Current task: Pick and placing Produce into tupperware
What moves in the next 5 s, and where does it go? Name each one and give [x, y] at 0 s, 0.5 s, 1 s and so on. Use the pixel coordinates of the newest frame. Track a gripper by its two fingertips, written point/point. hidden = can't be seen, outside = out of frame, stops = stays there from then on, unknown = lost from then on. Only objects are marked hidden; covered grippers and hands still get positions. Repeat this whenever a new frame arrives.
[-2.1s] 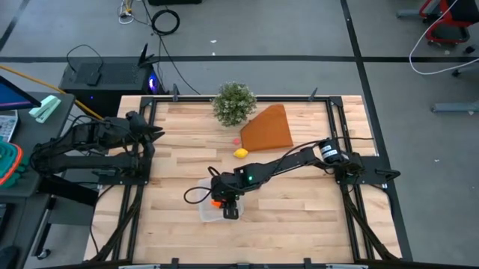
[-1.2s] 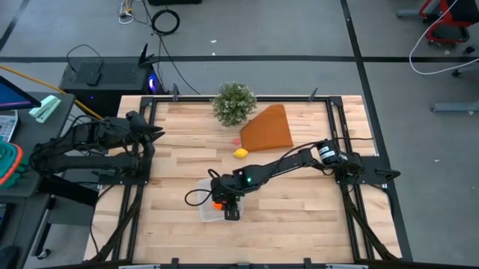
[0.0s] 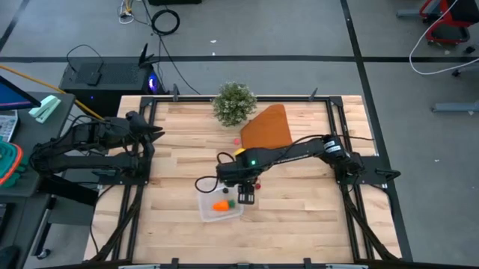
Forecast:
robot's left gripper: [163, 129]/[165, 133] [167, 125]/[169, 129] [187, 128]/[189, 133] [210, 136]/[211, 140] [213, 130]/[215, 134] stops
robot's right gripper: [245, 189]/[246, 181] [261, 179]/[266, 172] [265, 182]/[271, 178] [272, 179]/[279, 175] [262, 183]/[268, 180] [256, 190]/[262, 187] [252, 191]/[258, 188] [252, 188]/[258, 185] [253, 188]/[256, 186] stops

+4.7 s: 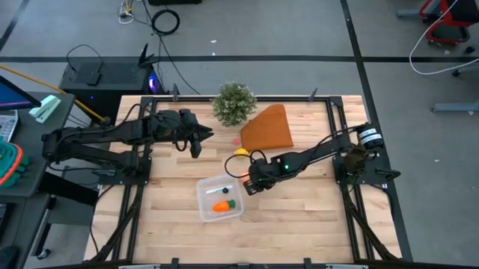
robot's left gripper: [212, 130]/[214, 134] [208, 128]/[209, 132] [192, 115]/[194, 119] [181, 114]/[183, 118] [166, 115]/[167, 118] stops
robot's right gripper: [253, 188]/[256, 187] [257, 190]/[259, 189] [235, 188]/[237, 187] [211, 185]/[212, 184] [219, 194]/[220, 191] [223, 197]/[223, 194] [222, 193]/[222, 190] [222, 194]/[222, 192] [227, 197]/[226, 194] stops

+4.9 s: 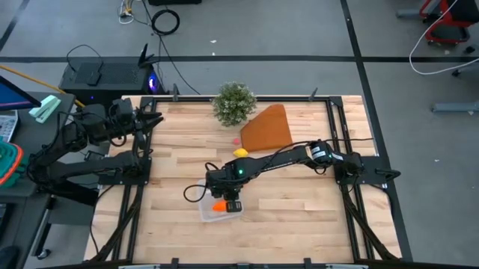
robot's left gripper: [163, 114]/[164, 118] [163, 114]/[164, 118] [162, 114]/[164, 118] [162, 114]/[164, 118] [162, 115]/[164, 118] [163, 115]/[164, 119] [172, 118]/[174, 121] [210, 113]/[212, 116] [236, 132]/[238, 135] [237, 143]/[241, 149] [236, 146]/[241, 157]
robot's right gripper: [227, 198]/[227, 195] [226, 197]/[226, 194] [227, 197]/[227, 194] [228, 199]/[227, 193] [224, 195]/[224, 189] [244, 176]/[245, 170] [275, 167]/[280, 163] [289, 161]/[293, 158] stops

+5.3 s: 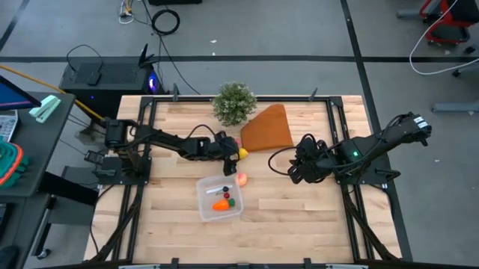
robot's left gripper: [237, 147]/[240, 159] [236, 148]/[241, 161] [239, 141]/[245, 154] [241, 146]/[248, 158] [248, 142]/[254, 154] [243, 143]/[249, 155] [241, 142]/[248, 154] [240, 143]/[246, 155] [236, 145]/[242, 157] [237, 146]/[244, 158] [238, 148]/[244, 160]

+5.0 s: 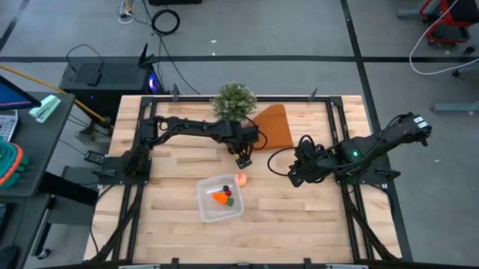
yellow lemon: [239, 154] [240, 154] [241, 155] [242, 154] [243, 154] [238, 160] [233, 172] [226, 184] [220, 191] [213, 199] [209, 204]
robot's left gripper: [238, 148]/[244, 160] [240, 150]/[246, 160] [241, 151]/[245, 159] [242, 151]/[246, 159] [243, 152]/[247, 161] [238, 159]/[241, 169] [231, 166]/[234, 177] [222, 177]/[226, 189] [216, 188]/[221, 199] [213, 196]/[217, 207] [211, 199]/[215, 209]
robot's right gripper: [289, 167]/[293, 164] [289, 167]/[293, 164] [289, 167]/[293, 164] [289, 167]/[293, 164] [290, 168]/[293, 164] [301, 158]/[305, 154] [305, 156]/[308, 152] [306, 161]/[309, 157] stops

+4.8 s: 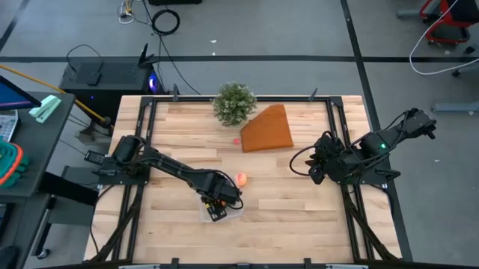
robot's left gripper: [210, 198]/[214, 208] [213, 198]/[217, 209] [214, 195]/[218, 208] [227, 163]/[232, 175] [240, 141]/[248, 149] [240, 144]/[248, 150] [234, 144]/[242, 147] [230, 140]/[237, 143] [232, 142]/[238, 144] [233, 141]/[240, 143] [234, 142]/[243, 144]

